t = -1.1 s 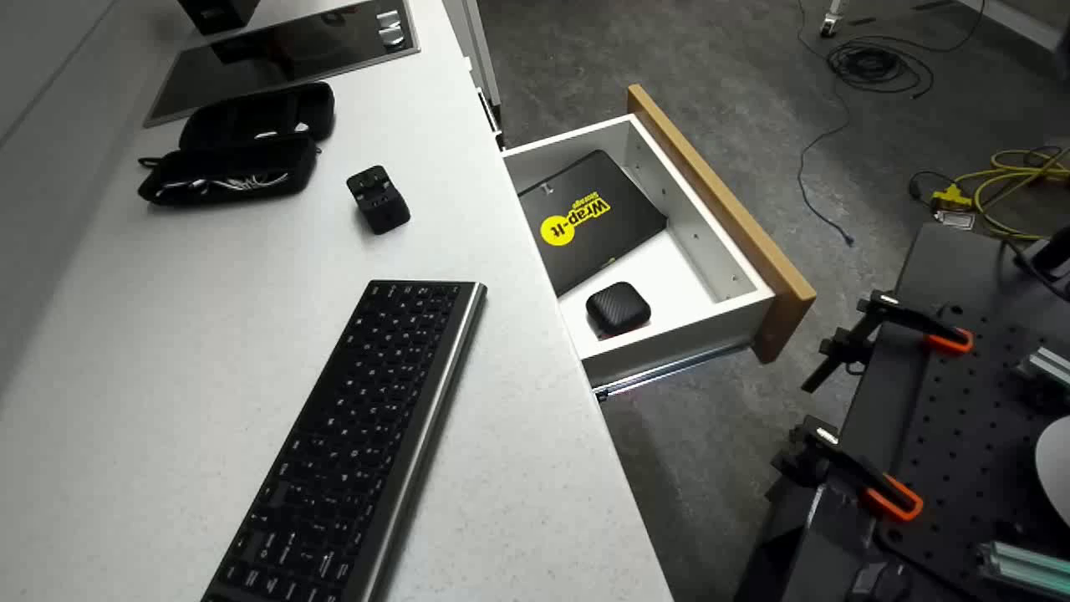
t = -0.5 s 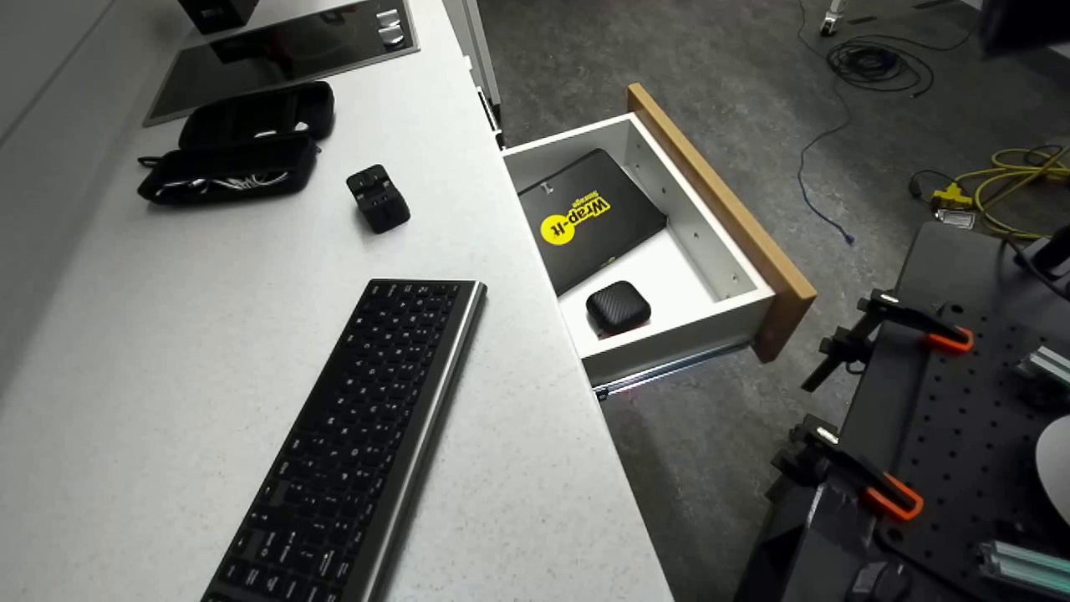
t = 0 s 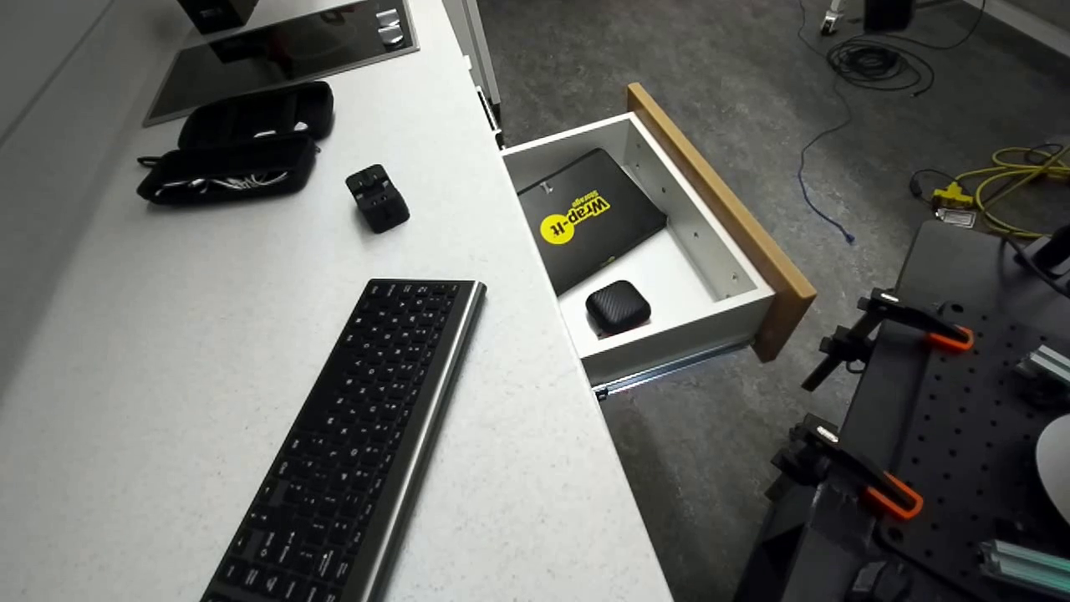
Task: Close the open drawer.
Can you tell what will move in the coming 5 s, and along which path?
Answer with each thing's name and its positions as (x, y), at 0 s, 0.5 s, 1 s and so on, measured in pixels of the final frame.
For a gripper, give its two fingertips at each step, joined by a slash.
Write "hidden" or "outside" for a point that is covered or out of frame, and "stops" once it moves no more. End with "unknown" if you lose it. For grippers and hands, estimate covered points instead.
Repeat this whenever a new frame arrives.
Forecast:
white drawer with wooden front: (635, 241) (635, 241) (635, 241) (635, 241) (635, 241) (635, 241) (625, 245) (575, 260) (543, 271) (543, 271) hidden
black two-finger robot gripper: (886, 32)/(978, 0) (887, 66)/(963, 1) (834, 72)/(911, 8) (802, 98)/(882, 54) (772, 130)/(847, 100) (723, 143)/(791, 122) (687, 156)/(749, 135) (652, 175)/(709, 146) (635, 189)/(690, 159) (635, 203)/(687, 171) (596, 222)/(646, 191)

